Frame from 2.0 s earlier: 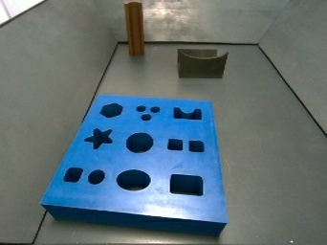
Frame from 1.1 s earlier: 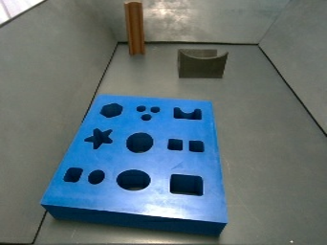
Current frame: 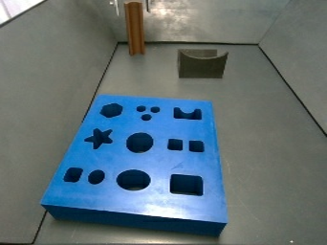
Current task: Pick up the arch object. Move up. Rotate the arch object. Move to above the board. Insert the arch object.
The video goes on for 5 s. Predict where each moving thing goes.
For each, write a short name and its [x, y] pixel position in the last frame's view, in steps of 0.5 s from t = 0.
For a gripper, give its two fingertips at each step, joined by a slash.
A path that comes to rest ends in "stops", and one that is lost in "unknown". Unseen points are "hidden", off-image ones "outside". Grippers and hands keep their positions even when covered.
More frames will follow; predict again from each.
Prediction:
brown arch block: [135, 28] [132, 29] [133, 29] [134, 26] [133, 14] [141, 6] [146, 4] [144, 4] stops
gripper: [148, 12]/[121, 15] [138, 19]/[126, 21] [139, 19]/[127, 21] [140, 18]/[128, 19] [140, 2]/[127, 4] outside outside outside outside outside outside

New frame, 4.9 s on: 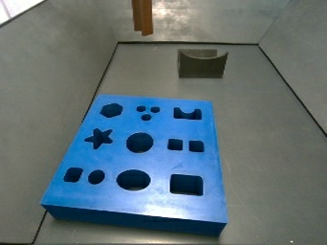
brown arch block: [142, 4] [142, 4] [142, 4] [142, 4] [142, 4] [142, 4] [142, 4] [141, 15] [142, 31] [143, 45] [143, 45]
gripper: outside outside outside outside outside outside outside outside [135, 20]/[150, 21] [128, 35]/[160, 35] [126, 12]/[161, 12]

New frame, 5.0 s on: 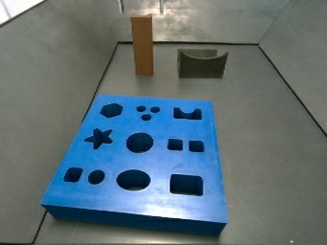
gripper: [126, 12]/[161, 12] [124, 3]/[160, 1] [125, 4]/outside [128, 5]/outside [134, 6]/outside [140, 7]/outside [146, 6]/outside [153, 5]/outside [157, 4]/outside [159, 3]/[125, 1] [159, 3]/[123, 3]

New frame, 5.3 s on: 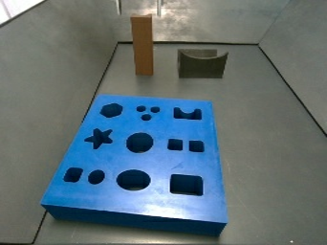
brown arch block: [143, 45] [143, 42] [142, 31] [140, 16] [139, 4] [136, 0] [138, 0] [147, 0] [156, 1] [174, 10] [189, 37]
gripper: [158, 15]/[124, 14] [153, 35]/[133, 35] [150, 18]/[135, 19] outside outside outside outside outside outside outside [208, 23]/[179, 21]

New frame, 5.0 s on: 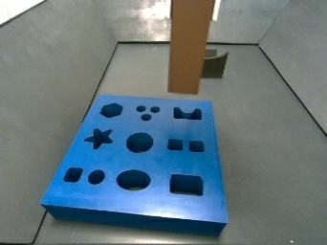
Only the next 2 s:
brown arch block: [189, 37] [196, 56] [194, 69] [195, 85] [194, 96]
gripper: [208, 23]/[179, 21] [213, 44]/[186, 43] [209, 59]/[184, 57] [210, 75]/[187, 74] [207, 88]/[185, 86]

